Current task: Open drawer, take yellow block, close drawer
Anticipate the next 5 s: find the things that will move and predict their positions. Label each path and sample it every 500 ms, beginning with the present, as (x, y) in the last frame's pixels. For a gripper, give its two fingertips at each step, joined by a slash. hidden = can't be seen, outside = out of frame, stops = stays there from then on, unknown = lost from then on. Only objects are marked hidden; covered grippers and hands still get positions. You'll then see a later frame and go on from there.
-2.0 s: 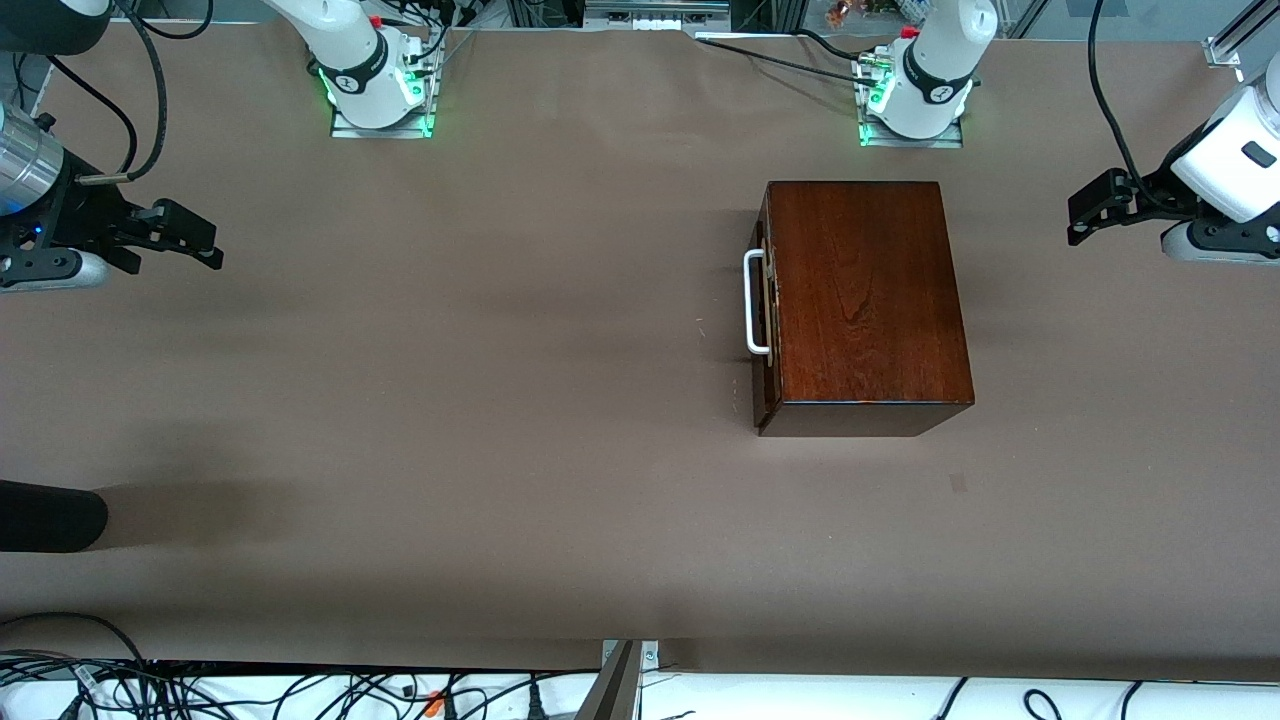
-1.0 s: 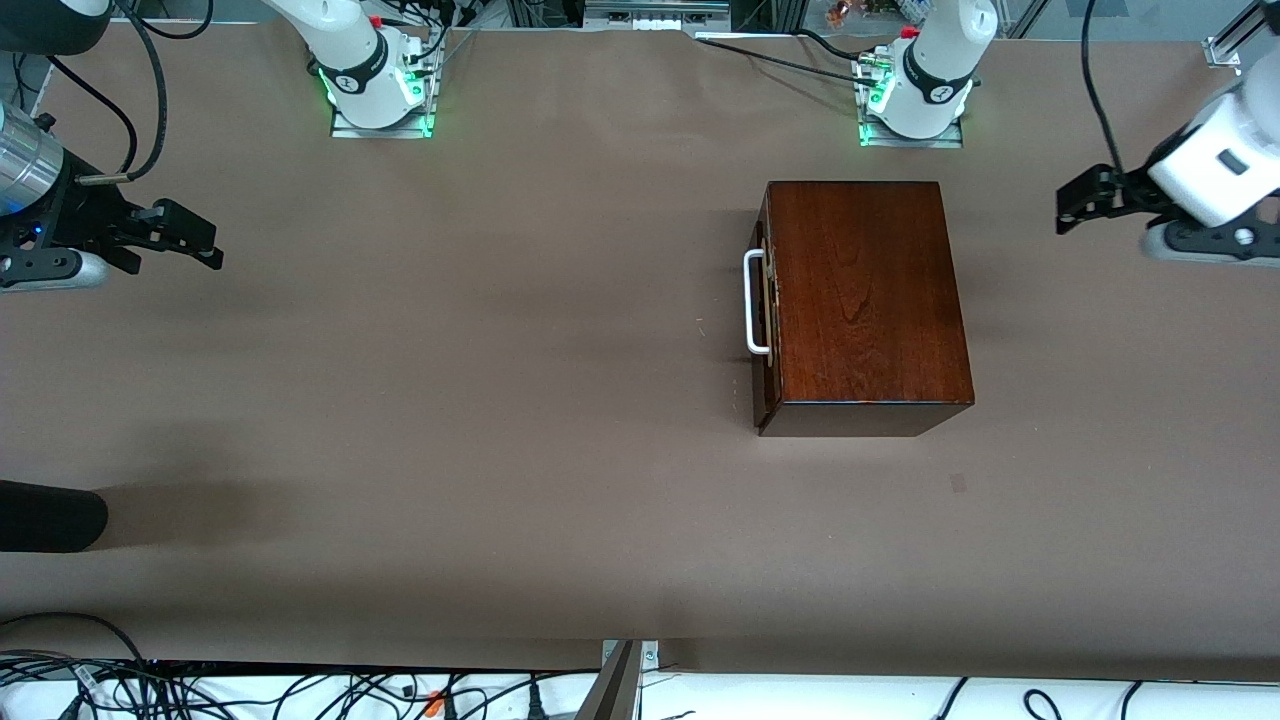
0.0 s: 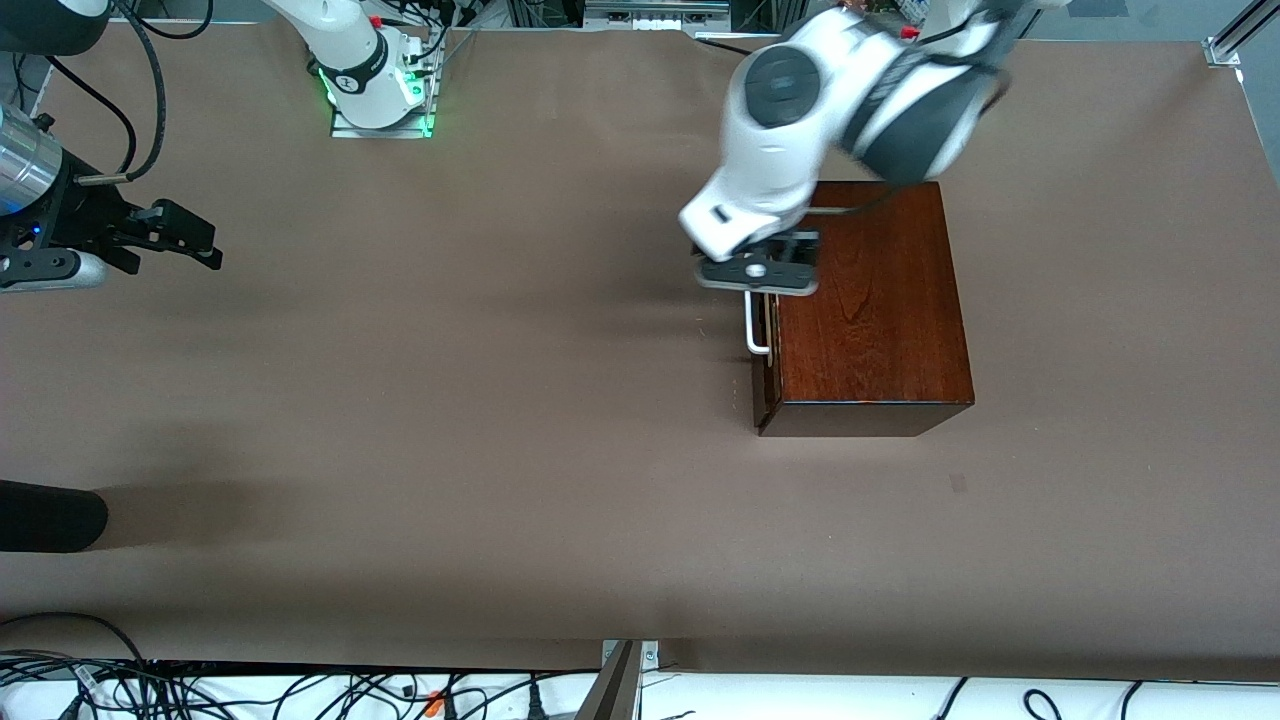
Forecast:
wooden drawer with white handle: (852, 304) (852, 304) (852, 304) (852, 304) (845, 304) (830, 304) (816, 304) (812, 304) (807, 304) stops
robot's left gripper: (718, 264)/(784, 270) (673, 279)/(730, 283) (685, 295)/(740, 300) (701, 302)/(755, 307) (704, 302)/(756, 307) (684, 305)/(737, 308) (656, 304)/(711, 307) (649, 303)/(704, 306) (645, 302)/(700, 306) stops

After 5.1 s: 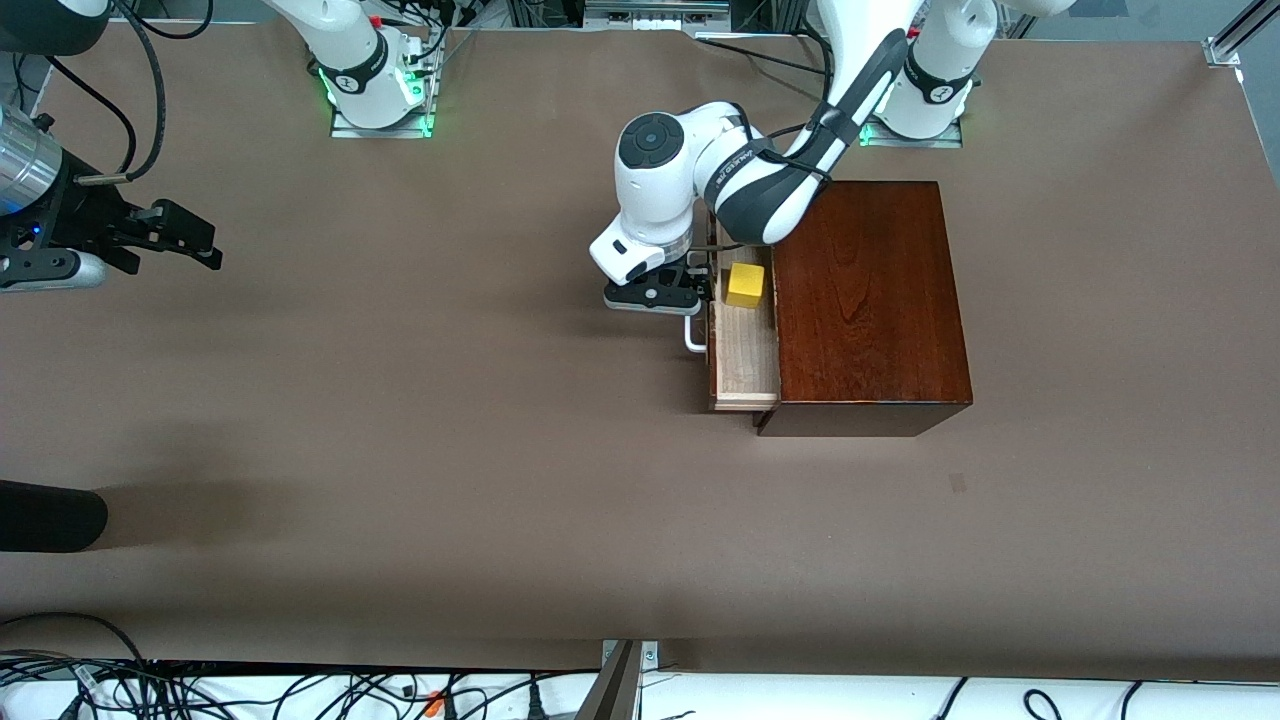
robot's left gripper: (634, 301)/(690, 306) (630, 300)/(685, 305) (615, 298)/(671, 303) (608, 299)/(665, 305) (654, 281)/(717, 287) (812, 270)/(890, 279) (1021, 252)/(1107, 263) (1097, 259)/(1181, 268) (1069, 254)/(1152, 259) (1075, 246)/(1159, 251) (1078, 247)/(1161, 251)
robot's right gripper: (140, 266)/(215, 262) (140, 266)/(215, 262) (140, 266)/(215, 262) (139, 266)/(215, 262) (139, 266)/(215, 262) (177, 273)/(252, 265) (322, 246)/(391, 211) (508, 236)/(551, 177) (654, 266)/(672, 211) (716, 303)/(724, 254) (720, 302)/(726, 253)

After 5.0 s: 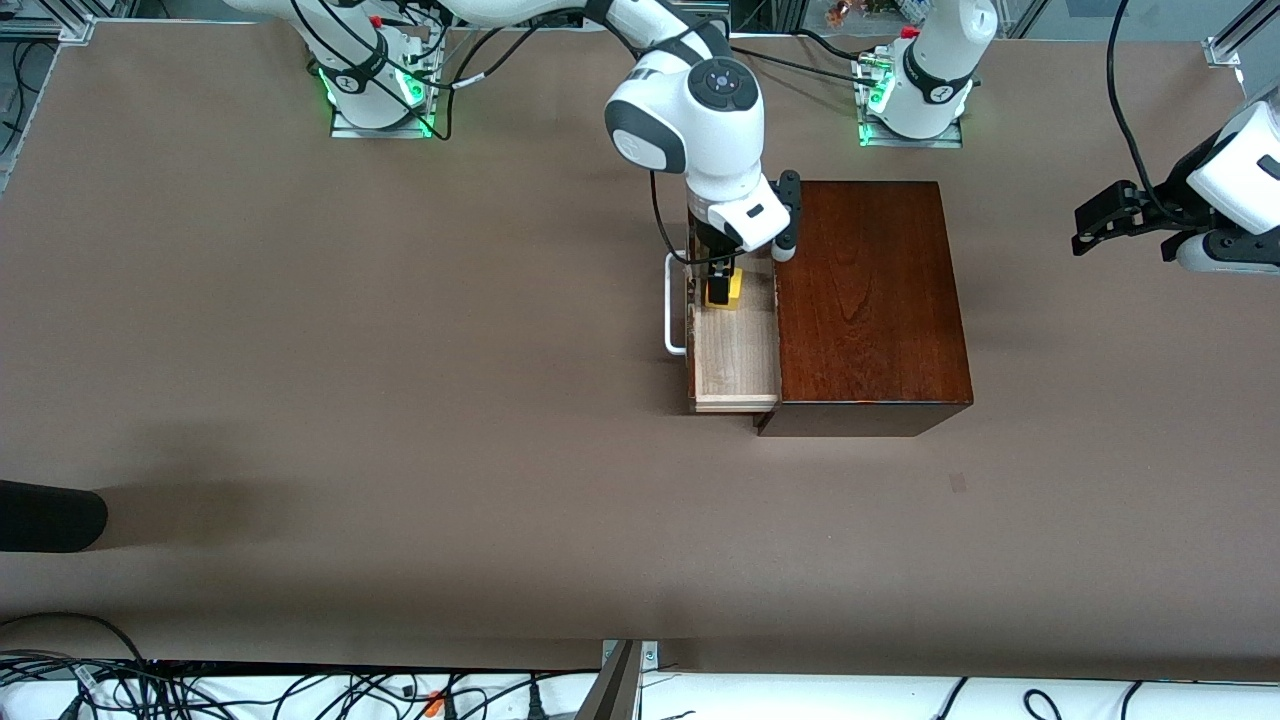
yellow block: (724, 286) (724, 286) (721, 283) (716, 278) (616, 307) (468, 333) (336, 348) (333, 366) (355, 377) stops
robot's right gripper: (721, 301)/(727, 253) (715, 308)/(720, 261) (717, 302)/(719, 274) (709, 293)/(714, 264) (597, 322)/(617, 287) (413, 341)/(446, 308) (303, 349)/(337, 327) (312, 366)/(344, 355) (340, 377)/(370, 373) (342, 379)/(372, 375) (299, 393)/(356, 386)

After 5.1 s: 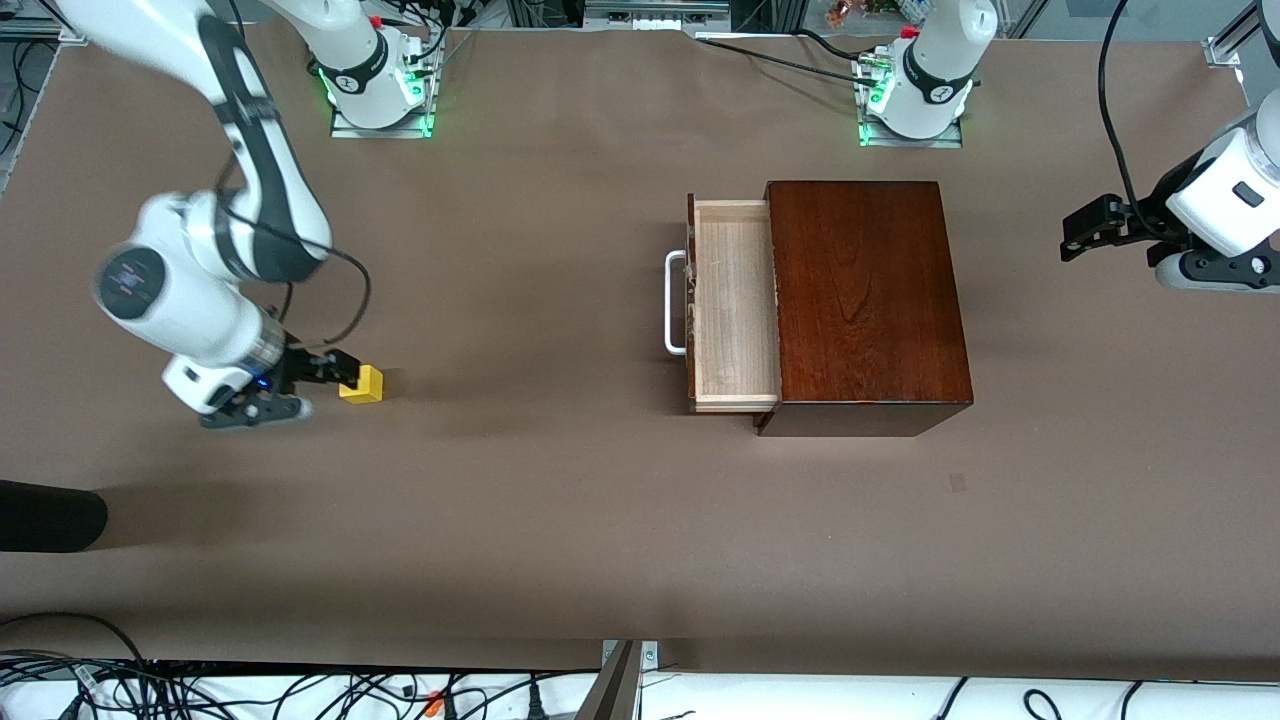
robot's left gripper: (1066, 252)/(1147, 256) (1067, 252)/(1148, 256) (1068, 252)/(1149, 256) (1064, 250)/(1145, 255) (1060, 250)/(1140, 254) (1059, 252)/(1139, 257) (1047, 252)/(1127, 258) (847, 256)/(915, 284) (684, 247)/(733, 290) (610, 251)/(628, 306) (609, 275)/(611, 303)
robot's right gripper: (291, 390)/(349, 382) (221, 314)/(289, 303) (154, 261)/(231, 249) (144, 264)/(221, 253) (132, 265)/(210, 255) stops

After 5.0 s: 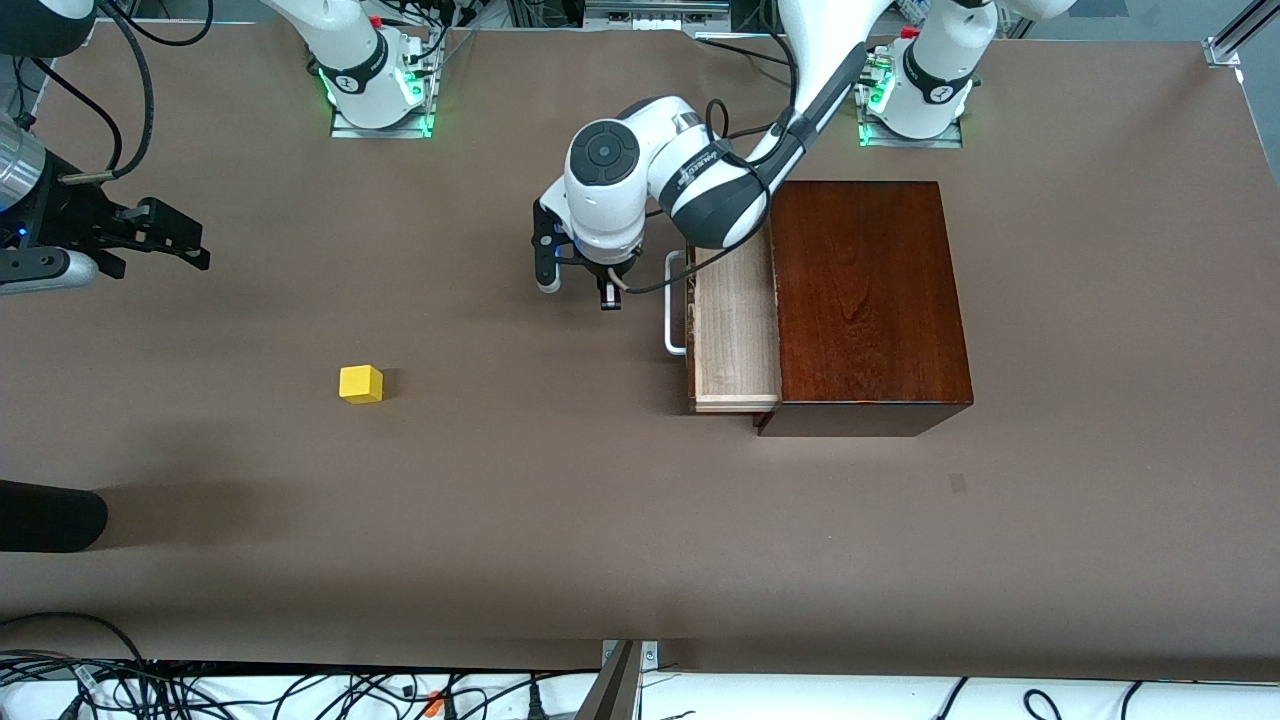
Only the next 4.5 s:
wooden drawer with white handle: (776, 304) (781, 305) (786, 306) (808, 306) (846, 306) stops
robot's left gripper: (609, 274)/(611, 303) (635, 308)/(635, 308) (670, 314)/(670, 318) (690, 312)/(690, 314) (728, 327)/(728, 329) (736, 334)/(735, 337) (756, 298)/(761, 341) (892, 300)/(950, 355) (1026, 296)/(1107, 304) (1033, 268)/(1115, 272)

